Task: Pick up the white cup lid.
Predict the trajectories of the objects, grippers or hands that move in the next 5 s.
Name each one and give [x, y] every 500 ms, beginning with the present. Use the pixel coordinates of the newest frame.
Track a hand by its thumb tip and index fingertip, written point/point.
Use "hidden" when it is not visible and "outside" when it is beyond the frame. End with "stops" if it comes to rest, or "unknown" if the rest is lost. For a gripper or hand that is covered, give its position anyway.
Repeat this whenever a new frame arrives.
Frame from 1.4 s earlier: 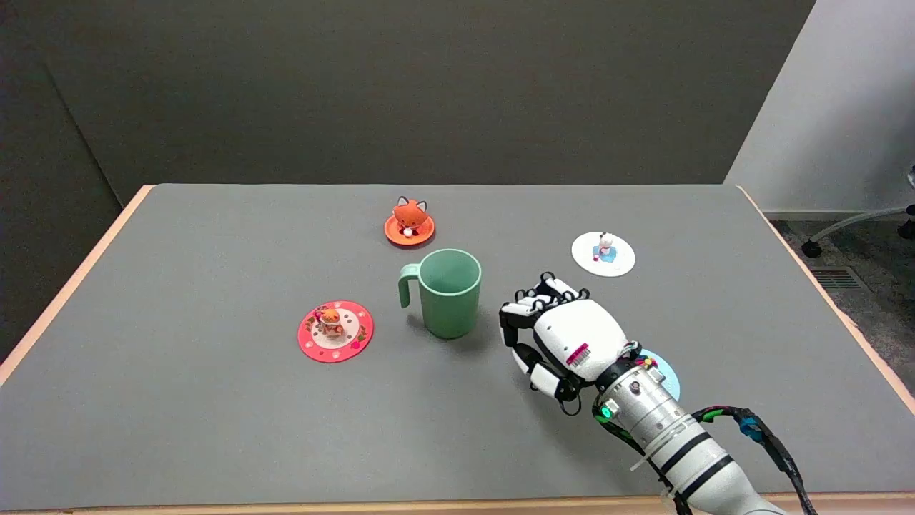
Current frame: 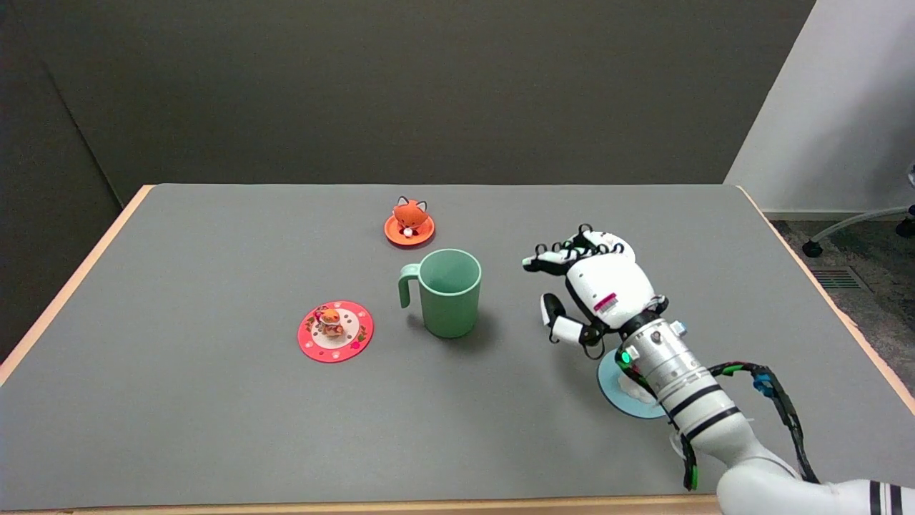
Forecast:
white five-fingered robot hand: [546, 298]/[523, 265] [560, 277]/[542, 242] [574, 256]/[561, 220] [587, 240]/[578, 204] [600, 231]/[593, 200] [608, 230]/[605, 200] [608, 234]/[607, 206] [606, 238]/[603, 213] [603, 245]/[597, 221] [602, 252]/[597, 231] [597, 254]/[595, 236]

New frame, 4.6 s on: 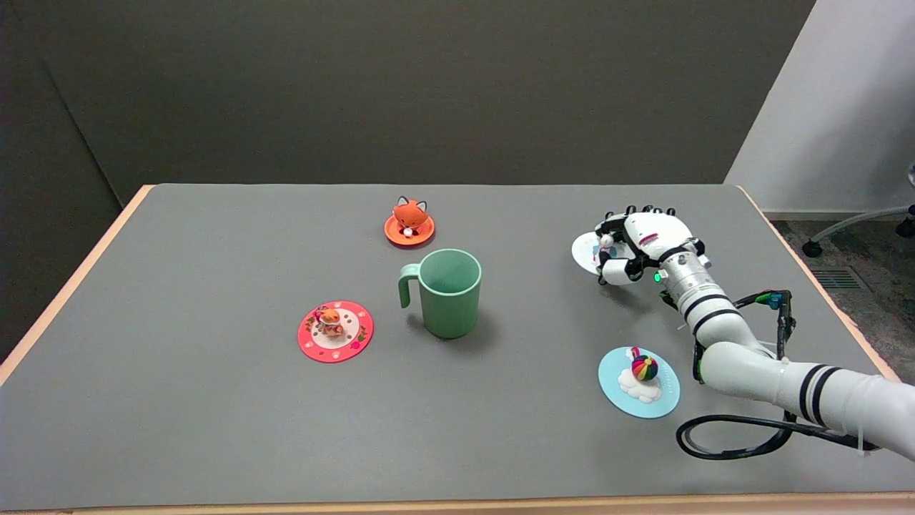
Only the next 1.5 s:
white five-fingered robot hand: [602, 253]/[598, 233] [595, 255]/[594, 236] [589, 256]/[590, 239] [583, 257]/[588, 242]

